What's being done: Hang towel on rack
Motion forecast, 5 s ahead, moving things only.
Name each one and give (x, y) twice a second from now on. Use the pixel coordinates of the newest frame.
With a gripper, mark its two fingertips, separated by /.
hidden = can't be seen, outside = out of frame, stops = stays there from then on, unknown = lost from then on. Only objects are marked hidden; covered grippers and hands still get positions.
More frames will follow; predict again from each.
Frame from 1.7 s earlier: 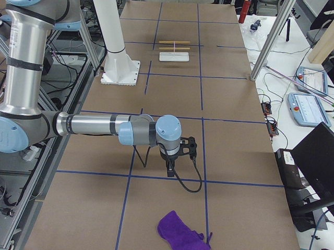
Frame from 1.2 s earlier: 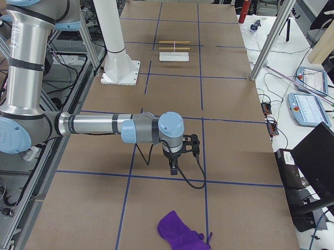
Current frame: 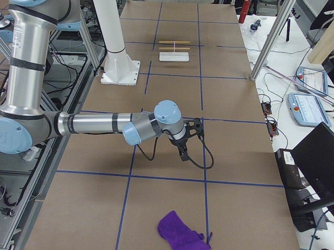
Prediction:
purple towel: (183, 235) (183, 235) (183, 235) (183, 235) (183, 235) (184, 235) (186, 235) (190, 219) (198, 175) (206, 131) (200, 103)
left gripper: (185, 160)/(184, 157) (177, 188)/(177, 184) (169, 216)/(171, 211) (166, 229)/(168, 224) (165, 236)/(168, 229) (166, 236)/(169, 230) (169, 232)/(170, 229) (176, 211)/(177, 209) (192, 162)/(192, 160) (208, 112)/(207, 110) (203, 84)/(202, 82)

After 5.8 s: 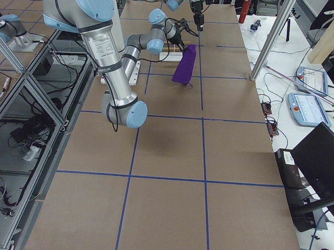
purple towel: (185, 66) (184, 62) (184, 58) (185, 58) (187, 58) (184, 57) (182, 56) (182, 53) stops
left gripper: (185, 50)/(184, 48) (183, 46)/(182, 44) (181, 43)/(180, 42) (181, 46)/(178, 44) (180, 48)/(177, 46) (187, 66)/(185, 63) (192, 82)/(192, 79) (194, 88)/(194, 85) (196, 95)/(196, 91) (193, 112)/(193, 108) (189, 141)/(189, 136)
right gripper: (199, 31)/(202, 30) (193, 34)/(197, 34) (189, 37)/(193, 37) (189, 36)/(192, 36) (189, 34)/(191, 34) (185, 31)/(187, 31) (182, 29)/(184, 29) (182, 29)/(184, 29) (182, 30)/(184, 29) (185, 25)/(189, 22) (190, 14)/(193, 9)

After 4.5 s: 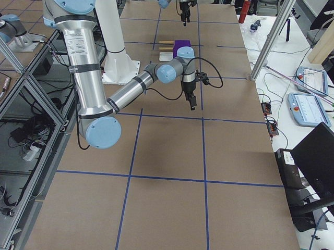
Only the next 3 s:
left gripper: (193, 110)/(193, 106) (189, 140)/(190, 136) (181, 156)/(182, 152) (173, 172)/(173, 168) (170, 181)/(171, 177) (169, 189)/(170, 184) (168, 196)/(169, 192)
right gripper: (185, 26)/(188, 22) (190, 14)/(193, 9) outside outside outside outside outside

